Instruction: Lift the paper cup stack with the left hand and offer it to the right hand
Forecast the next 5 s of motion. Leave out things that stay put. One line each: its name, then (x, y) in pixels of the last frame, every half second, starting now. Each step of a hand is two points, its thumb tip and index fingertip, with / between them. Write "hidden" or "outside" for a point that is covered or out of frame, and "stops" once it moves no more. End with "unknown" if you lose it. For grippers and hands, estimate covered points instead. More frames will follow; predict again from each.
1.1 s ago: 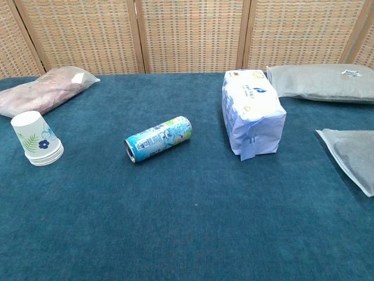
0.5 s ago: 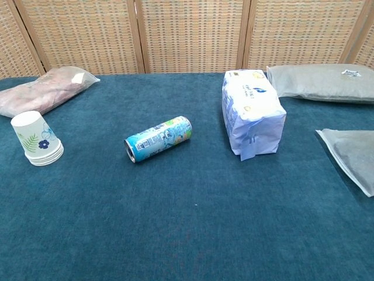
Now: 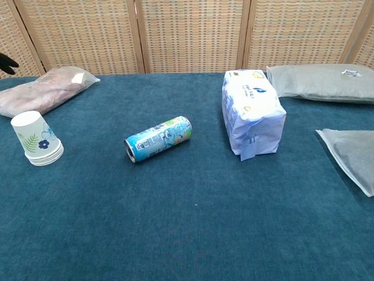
white floral paper cup: (35, 135) (35, 135) (37, 133) (32, 125) (39, 80) (115, 40) (187, 38) (213, 41) (218, 44) (219, 48) (217, 47)
stack of white floral paper cups: (39, 140) (39, 140) (40, 139) (35, 131) (48, 86) (125, 46) (199, 41) (225, 44) (230, 47) stops
left robot hand: (0, 111)/(19, 66) (25, 144)/(47, 105) (29, 139)/(44, 114) (24, 131)/(34, 105) (29, 84)/(32, 55) (103, 39)/(100, 20) (175, 35)/(171, 23) (202, 38)/(197, 29) (207, 41)/(202, 33) (207, 44)/(202, 36) (207, 45)/(202, 37)
right robot hand: outside outside outside outside outside outside outside (309, 53)/(286, 8) (272, 49)/(253, 15) (259, 51)/(245, 27) (249, 49)/(234, 29)

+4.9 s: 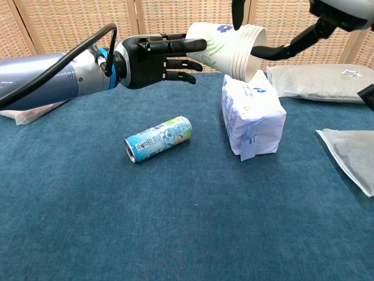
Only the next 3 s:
white floral paper cup: (217, 48) (216, 45) (216, 47) (216, 50) (198, 50) (143, 50) (90, 75)
stack of white floral paper cups: (230, 51) (230, 44) (230, 47) (230, 50) (250, 61) (281, 77) (304, 97)
left robot hand: (207, 45)/(202, 37) (208, 46)/(203, 40) (208, 48)/(203, 42) (208, 50)/(203, 43) (187, 52)/(182, 44) (132, 51)/(130, 36) (79, 76)/(85, 55)
right robot hand: (251, 51)/(236, 30) (244, 42)/(226, 25) (245, 44)/(238, 34) (245, 47)/(241, 39) (266, 43)/(265, 33) (306, 61)/(306, 53) (330, 82)/(331, 77)

